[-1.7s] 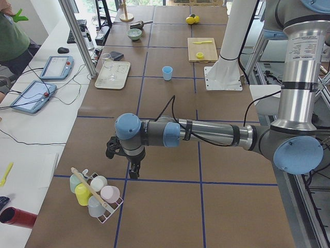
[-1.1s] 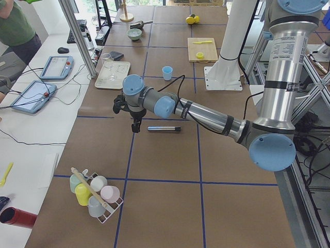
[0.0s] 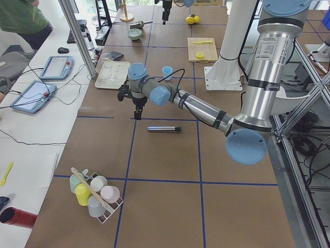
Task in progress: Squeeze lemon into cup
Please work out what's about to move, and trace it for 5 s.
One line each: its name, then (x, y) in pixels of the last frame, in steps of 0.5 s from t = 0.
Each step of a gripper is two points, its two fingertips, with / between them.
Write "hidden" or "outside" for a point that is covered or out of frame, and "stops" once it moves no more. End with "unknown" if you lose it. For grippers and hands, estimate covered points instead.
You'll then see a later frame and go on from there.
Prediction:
robot's right gripper: (168, 30)/(171, 26) (180, 41)/(183, 37) (190, 50)/(191, 45) (196, 57)/(196, 50) (196, 58)/(196, 51) stops

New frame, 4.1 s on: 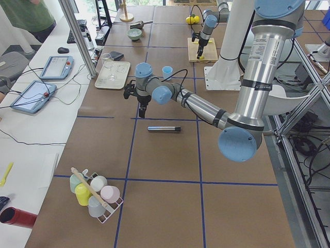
lemon slice: (200, 54) (200, 54) (200, 54) (200, 54) (196, 52) (191, 51) (180, 56) (168, 60) (166, 64) (165, 67) (166, 68)
robot's right gripper: (198, 59)/(198, 54) (198, 58)/(198, 54) (198, 57)/(198, 53) (197, 55)/(198, 51) (194, 52)/(195, 49) (186, 52)/(187, 49) (172, 55)/(174, 52) (164, 61)/(166, 58) (160, 67)/(163, 64) (161, 68)/(164, 65) (163, 69)/(166, 66)

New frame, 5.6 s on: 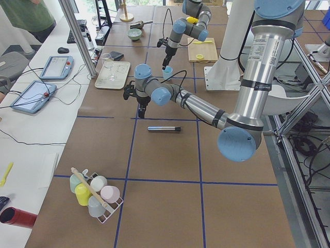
steel muddler with black tip: (164, 129) (164, 129) (164, 129) (164, 129) (164, 129) (164, 129) (164, 129) (164, 129) (164, 129) (160, 125) (151, 116)
robot's left gripper: (142, 118)/(146, 106) (142, 118)/(146, 106) (146, 120)/(149, 109) (152, 124)/(154, 113) (154, 130)/(156, 119) (154, 133)/(156, 122) (155, 134)/(156, 123) (156, 135)/(157, 123) (157, 133)/(157, 126) (157, 131)/(157, 127) (152, 124)/(152, 121)
robot's right gripper: (164, 70)/(166, 66) (163, 70)/(167, 64) (163, 64)/(166, 57) (157, 51)/(160, 45) (152, 39)/(154, 33) (149, 33)/(151, 27) (149, 32)/(151, 26) (149, 31)/(150, 26) (149, 31)/(150, 25) (149, 31)/(150, 25) (149, 27)/(150, 22)

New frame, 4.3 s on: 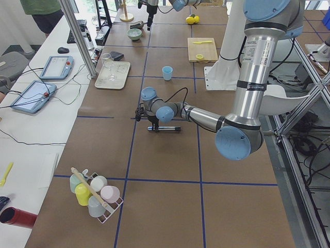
steel muddler with black tip: (164, 129) (155, 120) (147, 111) (138, 102) (133, 89) (133, 77) (139, 68) (145, 59) (152, 54) (159, 54) (167, 55)
robot's left gripper: (157, 132)/(157, 128) (156, 128)/(157, 124) (143, 118)/(144, 115) (131, 103)/(132, 100) (125, 84)/(127, 81) (123, 73)/(125, 70) (125, 58)/(128, 55) (136, 50)/(138, 47) (150, 51)/(151, 48) (161, 49)/(163, 47) (163, 52)/(165, 49)
robot's right gripper: (149, 31)/(150, 25) (148, 29)/(150, 24) (150, 23)/(151, 18) (152, 16)/(153, 11) (155, 9)/(155, 4) (161, 4)/outside outside stops

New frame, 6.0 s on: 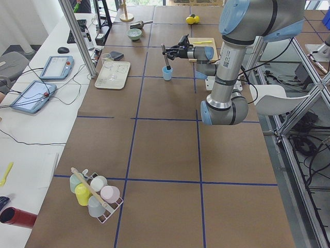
steel muddler with black tip: (166, 57) (166, 59) (165, 61) (165, 62) (165, 62) (165, 54) (162, 46) (156, 53) (155, 66) (157, 79) (159, 92)
robot's left gripper: (162, 53)/(164, 51) (162, 55)/(163, 53) (162, 57)/(163, 55) (162, 60)/(163, 58) (162, 58)/(163, 56) (162, 49)/(163, 47) (159, 39)/(162, 37) (153, 43)/(156, 42) (147, 68)/(151, 67) (150, 86)/(153, 84) (152, 92)/(155, 90)

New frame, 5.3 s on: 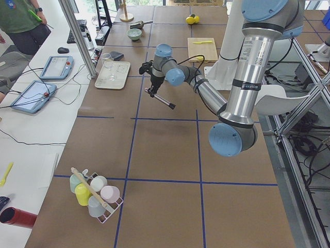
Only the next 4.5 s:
steel muddler with black tip: (160, 99) (159, 115) (158, 132) (158, 138) (159, 140) stops
robot's left gripper: (152, 101)/(153, 99) (153, 121)/(154, 118) (151, 137)/(152, 135) (151, 141)/(151, 139) (151, 144)/(152, 140) (149, 143)/(151, 135) (140, 137)/(143, 127) (130, 133)/(135, 121) (126, 159)/(133, 144) (137, 184)/(143, 166)

